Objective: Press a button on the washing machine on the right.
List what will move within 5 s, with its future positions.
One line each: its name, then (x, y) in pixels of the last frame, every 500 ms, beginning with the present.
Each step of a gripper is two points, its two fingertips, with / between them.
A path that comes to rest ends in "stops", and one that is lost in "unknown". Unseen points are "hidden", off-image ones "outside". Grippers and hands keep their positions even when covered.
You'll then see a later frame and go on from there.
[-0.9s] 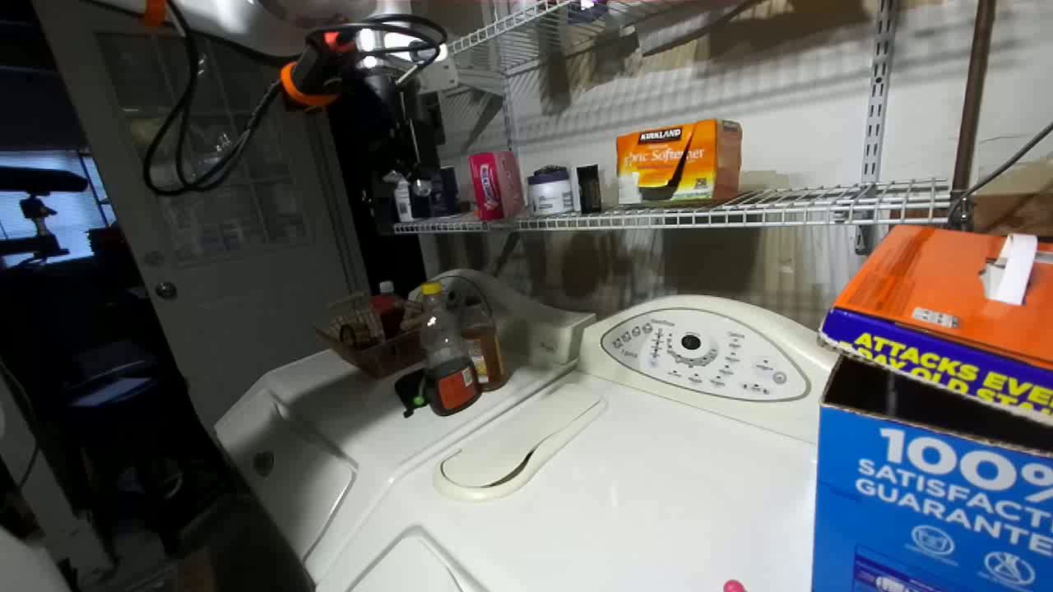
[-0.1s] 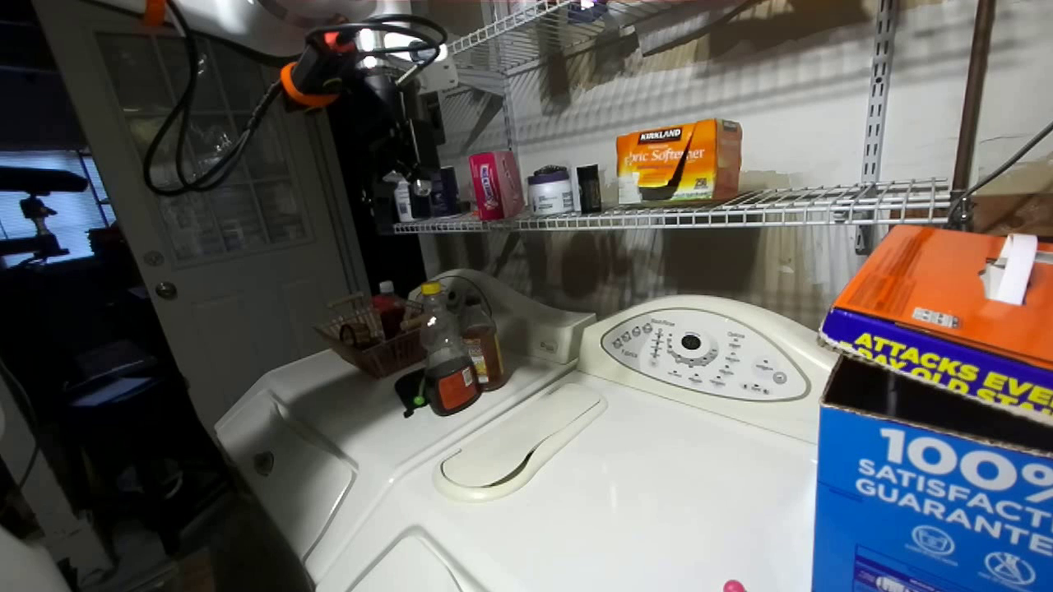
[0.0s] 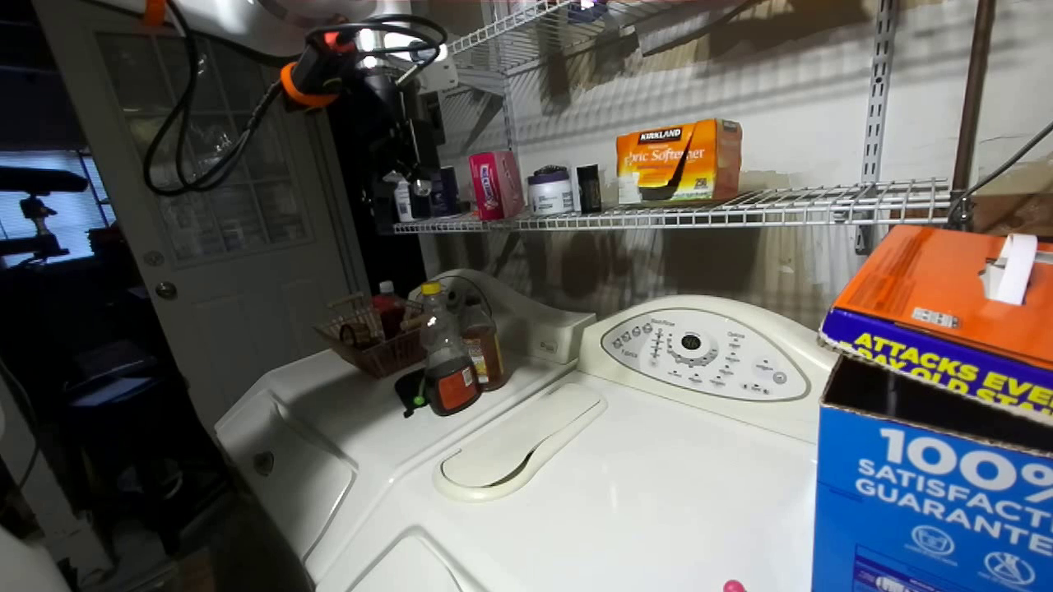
gripper: (423, 216)/(391, 233) (423, 216)/(391, 233) (423, 216)/(391, 233) (423, 216)/(391, 233) (425, 217)/(392, 233) (504, 250)/(467, 258) (601, 289)/(554, 291) (648, 311)/(608, 310) (662, 330)/(650, 329) (664, 340)/(664, 340) (664, 339)/(664, 339)

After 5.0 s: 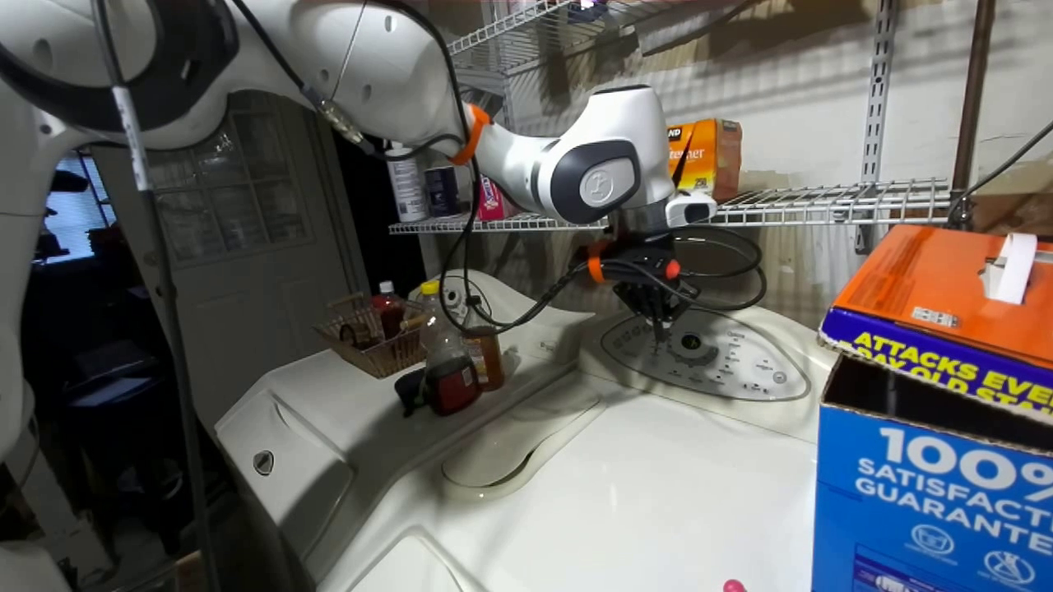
gripper: (664, 339)/(664, 339) (672, 344)/(671, 344) (696, 367)/(696, 367) (713, 372)/(713, 372) (723, 374)/(722, 374) (727, 377)/(726, 377) (727, 377)/(726, 377) (726, 377)/(726, 377) (731, 377)/(724, 376) (718, 367)/(677, 361) (666, 326)/(608, 314)

